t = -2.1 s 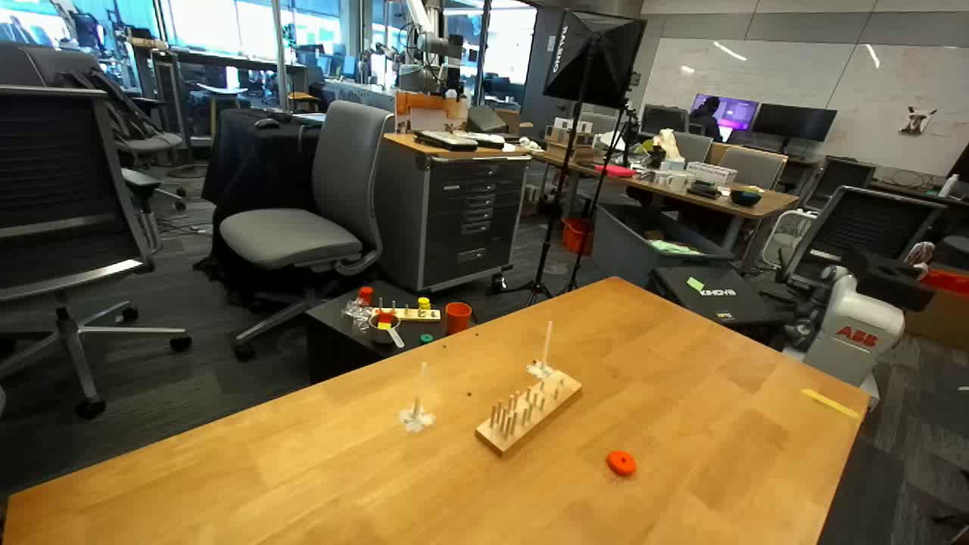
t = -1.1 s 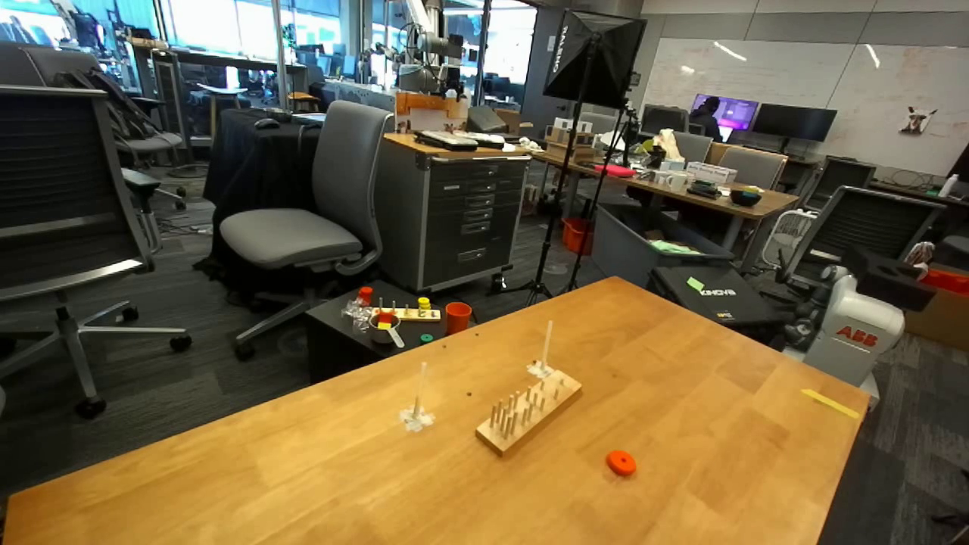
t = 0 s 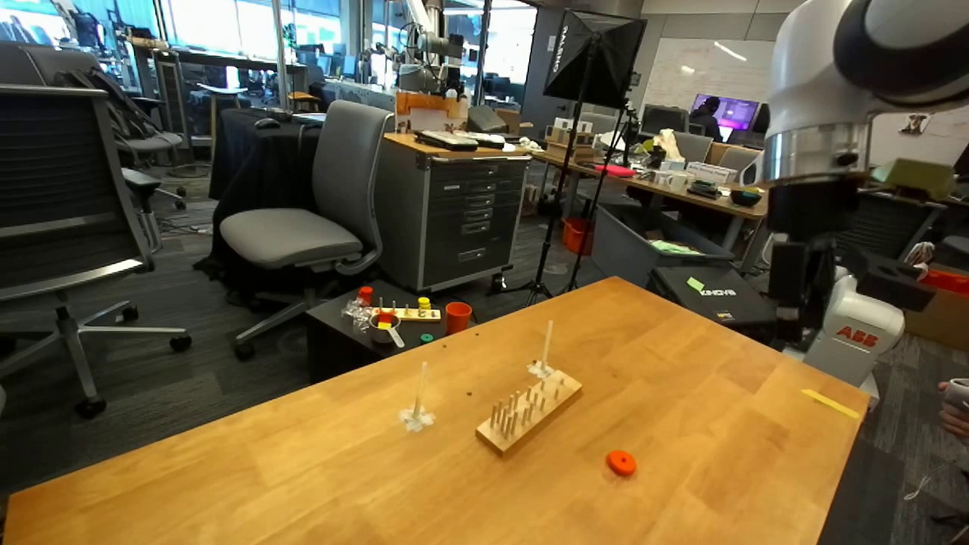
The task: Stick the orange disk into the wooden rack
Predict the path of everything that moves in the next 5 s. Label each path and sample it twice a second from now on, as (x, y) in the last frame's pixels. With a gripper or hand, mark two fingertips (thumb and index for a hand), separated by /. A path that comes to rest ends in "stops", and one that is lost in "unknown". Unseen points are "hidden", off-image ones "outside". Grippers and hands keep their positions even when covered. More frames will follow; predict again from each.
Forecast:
orange disk: (621, 462) (621, 462) (621, 462) (621, 462) (621, 462) (621, 462) (621, 462) (620, 460) (618, 434) (610, 383) (597, 366)
human hand: (963, 388)/(940, 386) (958, 412)/(936, 404) outside outside outside (956, 408)/(928, 399) (960, 398)/(934, 391) (962, 382)/(938, 373) (955, 350)/(932, 343) (923, 347)/(895, 341) (886, 352)/(858, 346)
gripper: (810, 327)/(790, 341) (749, 377)/(720, 396) (734, 388)/(703, 407) (716, 402)/(684, 421) (681, 430)/(649, 452) (653, 449)/(621, 474) (640, 458)/(609, 484) (627, 454)/(612, 467) (629, 432)/(614, 444) (619, 377)/(603, 385) (608, 364)/(592, 371)

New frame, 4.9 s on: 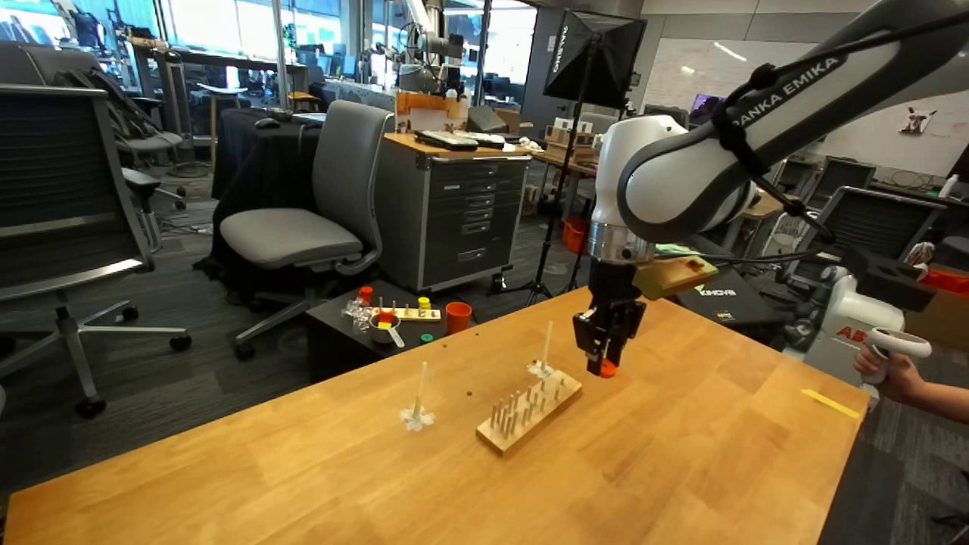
orange disk: (603, 368) (583, 362) (564, 369) (558, 379) (555, 384) stops
human hand: (893, 353)/(865, 347) (868, 350)/(840, 345) (869, 355)/(840, 351) (865, 363)/(839, 358) (867, 365)/(841, 363) (875, 371)/(849, 368) (873, 375)/(850, 372) (870, 370)/(846, 367) (869, 362)/(843, 359) (867, 371)/(843, 368) (866, 378)/(843, 374)
gripper: (612, 365)/(596, 372) (593, 360)/(577, 367) (574, 367)/(557, 374) (568, 376)/(551, 383) (564, 382)/(548, 389) stops

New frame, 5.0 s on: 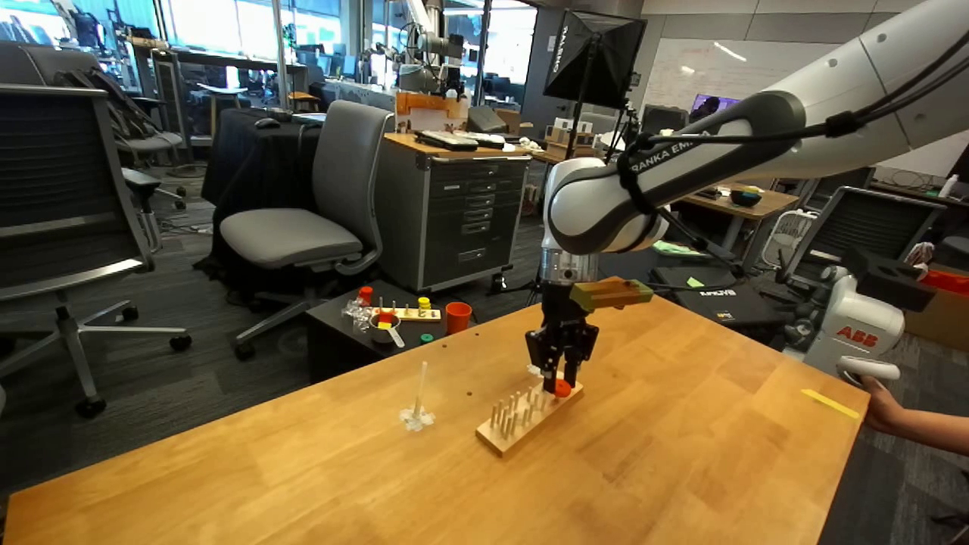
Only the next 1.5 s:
human hand: (866, 378)/(843, 374) (872, 389)/(848, 385) (882, 365)/(855, 361) (933, 298)/(915, 293)
gripper: (570, 386)/(552, 391) (572, 392)/(554, 397) (574, 399)/(556, 404) (576, 363)/(538, 372)

